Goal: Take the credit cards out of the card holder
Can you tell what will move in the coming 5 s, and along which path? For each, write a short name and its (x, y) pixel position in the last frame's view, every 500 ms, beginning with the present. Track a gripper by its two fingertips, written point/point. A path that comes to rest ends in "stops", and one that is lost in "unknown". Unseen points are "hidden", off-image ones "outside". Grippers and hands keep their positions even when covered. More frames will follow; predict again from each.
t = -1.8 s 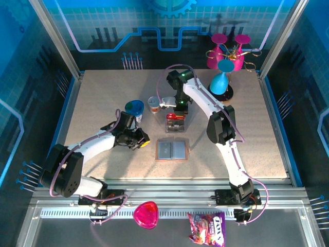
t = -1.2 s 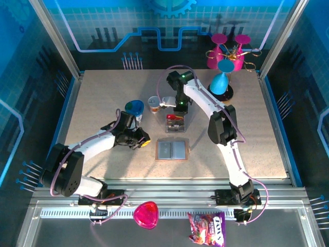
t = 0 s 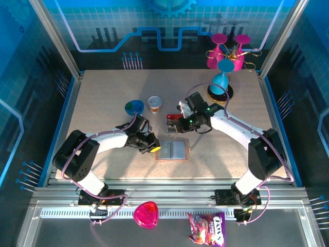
robot's left gripper: (159, 148)/(160, 148) (157, 151)/(158, 151) (157, 152)/(157, 151) (156, 152)/(157, 152) (156, 152)/(157, 152) (156, 150)/(157, 149) (161, 149)/(163, 147) (160, 150)/(164, 147) (162, 150)/(165, 147) stops
robot's right gripper: (177, 129)/(178, 129) (167, 143)/(170, 143) (164, 150)/(169, 151) (164, 152)/(169, 152) (166, 152)/(170, 152) (167, 151)/(171, 152) (167, 151)/(171, 152) (167, 151)/(171, 152) (168, 151)/(171, 152) (169, 151)/(173, 152) (171, 151)/(174, 152)

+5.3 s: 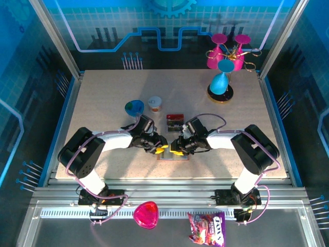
robot's left gripper: (164, 150)/(167, 147) (165, 149)/(169, 146) (162, 151)/(166, 147) (166, 148)/(169, 146) (166, 148)/(170, 145) (175, 144)/(180, 141) (180, 147)/(186, 142) (180, 147)/(187, 142) (178, 148)/(185, 143) (167, 148)/(172, 143) (163, 151)/(166, 148)
robot's right gripper: (171, 150)/(174, 152) (170, 150)/(174, 152) (171, 150)/(174, 152) (171, 150)/(174, 152) (173, 146)/(177, 148) (184, 139)/(188, 141) (189, 138)/(193, 141) (188, 139)/(193, 141) (188, 139)/(192, 142) (177, 144)/(181, 146) (170, 148)/(174, 149)

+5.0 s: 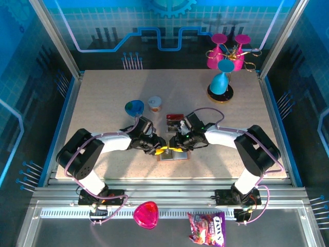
robot's left gripper: (163, 151)/(166, 148) (162, 149)/(165, 146) (162, 148)/(164, 146) (161, 148)/(164, 146) (161, 149)/(164, 146) (160, 148)/(162, 146) (160, 149)/(160, 149) (159, 150)/(159, 149) (159, 150)/(159, 149) (162, 147)/(162, 146) (162, 150)/(163, 149)

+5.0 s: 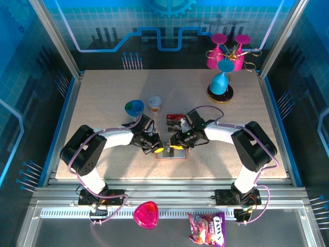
dark credit card: (168, 149) (168, 149) (168, 149) (169, 149) (170, 148) (173, 144) (177, 138) (181, 131) (181, 125) (178, 120) (176, 119)
robot's left gripper: (162, 150)/(163, 149) (162, 150)/(163, 150) (162, 150)/(163, 150) (162, 150)/(163, 150) (162, 150)/(163, 150) (162, 150)/(163, 150) (161, 149)/(162, 148) (161, 145)/(163, 144) (158, 144)/(160, 143) (155, 145)/(157, 143) (154, 145)/(156, 143)
robot's right gripper: (171, 146)/(174, 147) (172, 148)/(175, 150) (171, 148)/(174, 149) (171, 147)/(173, 148) (172, 148)/(173, 148) (177, 145)/(178, 145) (181, 141)/(181, 141) (185, 131)/(185, 131) (187, 124)/(187, 124) (182, 116)/(182, 116) (178, 117)/(178, 117)

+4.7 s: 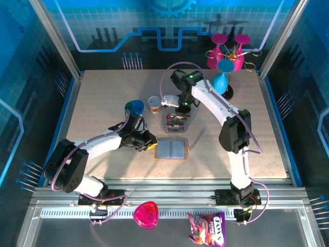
robot's left gripper: (154, 145)/(156, 144) (153, 144)/(155, 143) (152, 144)/(154, 142) (152, 144)/(154, 142) (153, 145)/(155, 144) (155, 147)/(156, 146) (157, 148)/(157, 148) (157, 148)/(157, 148) (156, 150)/(156, 150) stops
robot's right gripper: (179, 116)/(179, 116) (177, 118)/(177, 118) (176, 123)/(176, 123) (177, 125)/(177, 123) (173, 127)/(173, 124) (167, 132)/(169, 130) (167, 137)/(168, 137) (164, 143)/(166, 143) (162, 149)/(165, 149) (163, 151)/(167, 151) (165, 151)/(169, 151)

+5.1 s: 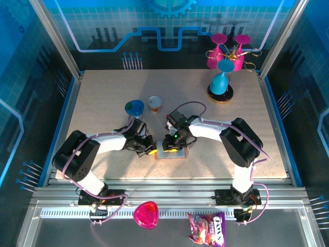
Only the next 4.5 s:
robot's left gripper: (156, 151)/(156, 151) (156, 151)/(156, 151) (157, 149)/(157, 149) (151, 138)/(157, 134) (128, 126)/(145, 121) (109, 128)/(127, 124) (106, 122)/(124, 121) (106, 117)/(123, 116) (109, 115)/(125, 115) (109, 115)/(126, 115)
robot's right gripper: (165, 150)/(170, 151) (168, 149)/(172, 149) (170, 142)/(175, 142) (187, 126)/(202, 129) (208, 124)/(225, 125) (214, 124)/(231, 122) (212, 117)/(230, 115) stops

